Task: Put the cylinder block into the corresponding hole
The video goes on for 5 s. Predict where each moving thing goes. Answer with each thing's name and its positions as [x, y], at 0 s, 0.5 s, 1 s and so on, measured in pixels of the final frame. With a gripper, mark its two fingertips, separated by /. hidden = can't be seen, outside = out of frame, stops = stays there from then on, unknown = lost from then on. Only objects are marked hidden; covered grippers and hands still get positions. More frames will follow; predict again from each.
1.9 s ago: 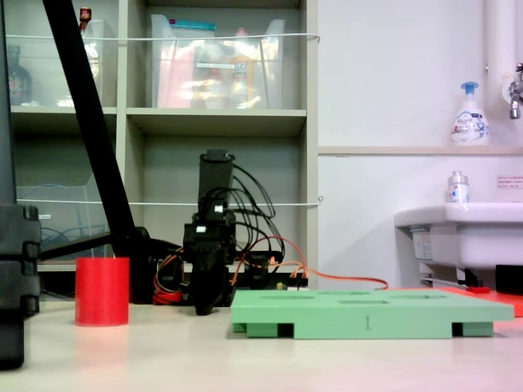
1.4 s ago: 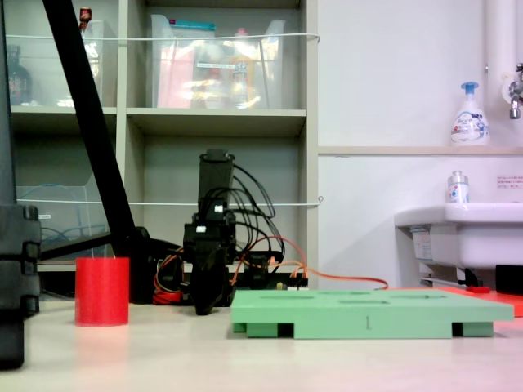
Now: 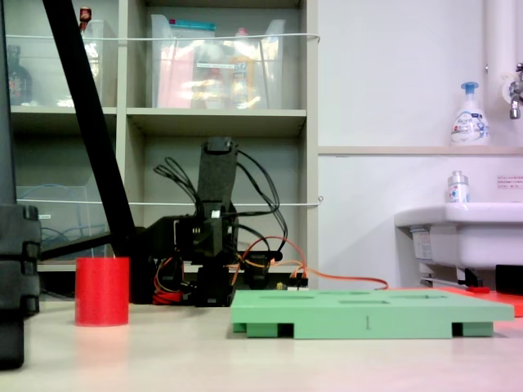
red cylinder block: [102, 292] [102, 292] [102, 292] [101, 292] [99, 292] [99, 293] [94, 294] [79, 296] [79, 296] [81, 297] [99, 292]
black robot gripper: [127, 244]/[131, 246] [115, 263]/[135, 269] [104, 282]/[139, 292] [98, 292]/[139, 303] [92, 294]/[134, 305] [81, 293]/[121, 301] [76, 296]/[120, 304] [68, 293]/[118, 300] [49, 282]/[105, 286] [46, 284]/[101, 287] [70, 279]/[118, 281]

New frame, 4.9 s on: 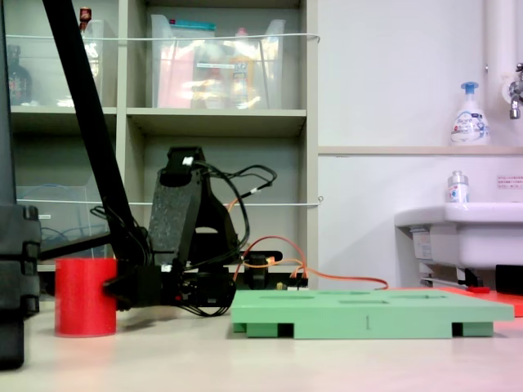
red cylinder block: [86, 297] [151, 270] [215, 243] [280, 216] [283, 233] [286, 250] [288, 267] stops
black robot gripper: [56, 284]/[104, 286] [123, 259]/[173, 259] [190, 234]/[242, 233] [257, 209]/[311, 207] [259, 228]/[314, 226] [261, 247]/[317, 246] [263, 265]/[320, 265] [261, 282]/[320, 284] [248, 280]/[314, 282] [248, 270]/[327, 269] [257, 270]/[320, 270]

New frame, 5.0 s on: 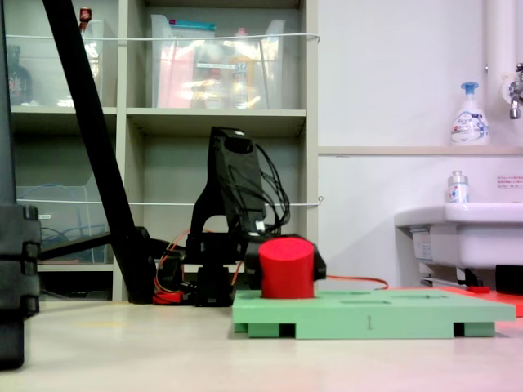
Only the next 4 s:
red cylinder block: [288, 270] [290, 283] [289, 288] stops
black robot gripper: [257, 270]/[320, 270] [260, 278]/[323, 277] [261, 270]/[320, 269] [258, 239]/[286, 239] [205, 284]/[211, 284] [208, 304]/[213, 304] [206, 313]/[211, 313] stops

